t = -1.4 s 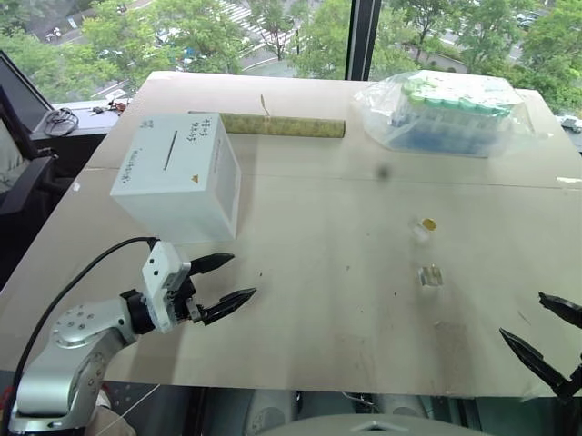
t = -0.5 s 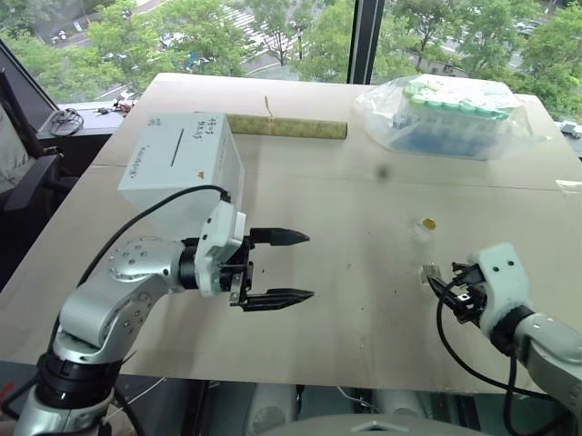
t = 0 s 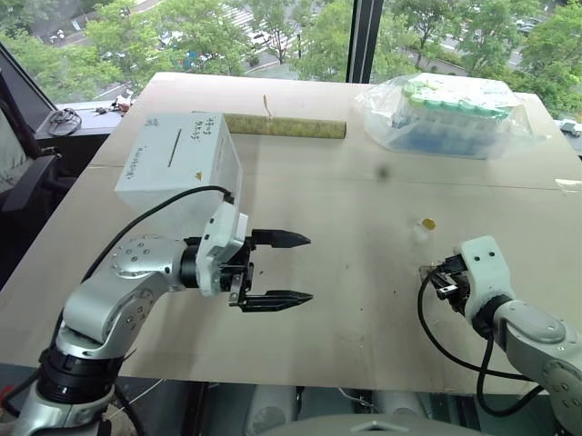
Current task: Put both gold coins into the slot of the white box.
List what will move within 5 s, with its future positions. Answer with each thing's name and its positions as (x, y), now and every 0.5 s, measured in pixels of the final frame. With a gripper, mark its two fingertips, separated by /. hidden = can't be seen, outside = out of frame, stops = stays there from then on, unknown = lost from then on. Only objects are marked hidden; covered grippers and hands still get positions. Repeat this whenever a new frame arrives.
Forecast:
gold coin: (433, 271) (414, 253) (396, 235) (375, 221) (367, 220) (360, 220) (358, 222) (357, 218) (313, 142) hidden hidden
left gripper: (311, 242)/(314, 296) (322, 222)/(324, 265) (334, 201)/(335, 234) (348, 185)/(349, 209) (352, 196)/(352, 217) (356, 207)/(354, 225) (356, 216)/(355, 226) (352, 212)/(352, 217) (309, 141)/(310, 144) (210, 106)/(213, 108) (172, 116)/(174, 118)
right gripper: (427, 272)/(437, 268) (411, 256)/(419, 250) (394, 240)/(401, 232) (374, 227)/(380, 218) (367, 227)/(373, 217) (360, 227)/(366, 216) (357, 229)/(363, 218) (356, 239)/(370, 206) (380, 233)/(400, 178) (407, 187)/(426, 122) (405, 173)/(422, 106)

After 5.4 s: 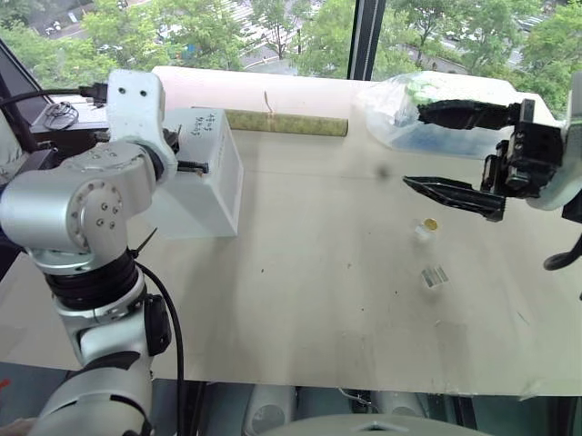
gold coin: (429, 223) (429, 223) (429, 223) (429, 223) (429, 221) (401, 199) (374, 185) (369, 190) stops
left gripper: (170, 130)/(176, 133) (175, 124)/(205, 128) (295, 211)/(306, 227) (312, 232)/(319, 251) (306, 230)/(313, 247) (320, 202)/(324, 213) (344, 182)/(346, 189) (354, 185)/(356, 192) (359, 186)/(360, 193) (360, 187)/(362, 193) (363, 189)/(365, 195)
right gripper: (403, 179)/(417, 112) (402, 190)/(416, 130) (418, 221)/(441, 197) (424, 226)/(438, 214) (426, 223)/(434, 217) (401, 202)/(405, 194) (375, 188)/(379, 178) (368, 192)/(373, 182) (365, 193)/(370, 183) (363, 193)/(369, 184) (360, 205)/(365, 180)

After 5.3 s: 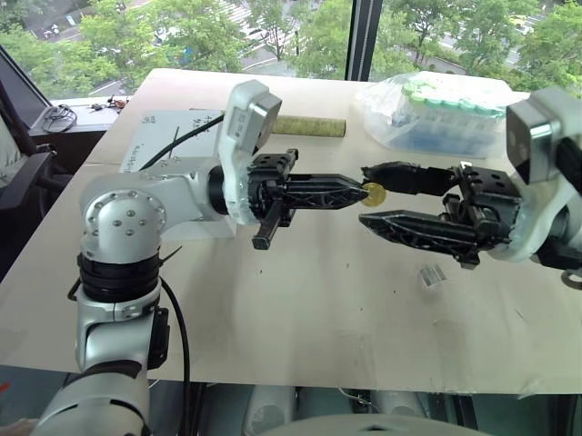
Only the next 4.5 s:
gold coin: (373, 194) (348, 151) (231, 92) hidden hidden hidden hidden hidden hidden hidden
left gripper: (367, 189)/(369, 193) (344, 150)/(346, 153) (227, 92)/(231, 94) (193, 103)/(196, 105) (177, 122)/(181, 124) (172, 129)/(176, 131) (172, 134)/(176, 135) (173, 137)/(176, 139) (193, 119)/(210, 125) (212, 102)/(243, 111)
right gripper: (358, 217)/(362, 172) (399, 215)/(419, 163) (475, 166)/(481, 102) (470, 177)/(474, 113) (463, 200)/(467, 139) (462, 202)/(466, 142) (463, 200)/(467, 140) (464, 198)/(468, 139) (468, 193)/(474, 137) (472, 189)/(480, 135)

